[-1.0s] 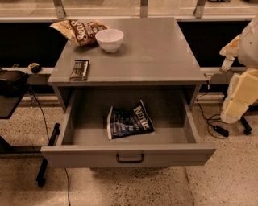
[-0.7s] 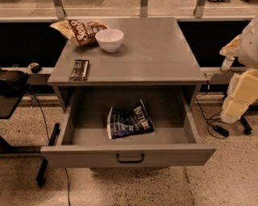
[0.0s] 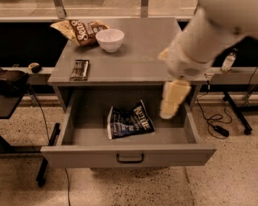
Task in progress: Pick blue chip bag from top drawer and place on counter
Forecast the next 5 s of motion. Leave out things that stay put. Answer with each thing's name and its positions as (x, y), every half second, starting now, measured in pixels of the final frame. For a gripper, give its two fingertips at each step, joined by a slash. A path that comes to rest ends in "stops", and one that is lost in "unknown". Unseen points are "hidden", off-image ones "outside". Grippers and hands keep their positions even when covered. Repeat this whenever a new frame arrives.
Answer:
blue chip bag: (129, 122) (129, 122) (129, 122) (129, 122) (129, 122) (129, 122) (129, 122) (129, 122) (129, 122) (129, 122) (133, 115)
robot gripper: (159, 57)/(165, 117) (130, 68)/(147, 125) (127, 74)/(143, 129) (123, 84)/(138, 132) (119, 98)/(130, 130) (117, 102)/(127, 133) (118, 109)/(126, 136) (123, 113)/(129, 137) (127, 120)/(130, 136) (127, 124)/(128, 129) (131, 115)/(132, 120)

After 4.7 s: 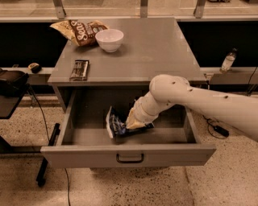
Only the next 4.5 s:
blue chip bag: (128, 121) (135, 112) (145, 96) (155, 77) (164, 58) (166, 41) (154, 45) (145, 52) (145, 55) (144, 59)
robot gripper: (127, 123)/(128, 128) (134, 111)/(134, 116) (142, 91)/(143, 96) (150, 66)/(151, 72) (158, 42)/(160, 48) (161, 25)/(162, 32) (150, 34)/(152, 40) (142, 44)/(143, 50) (140, 37)/(146, 57) (142, 19)/(153, 64)

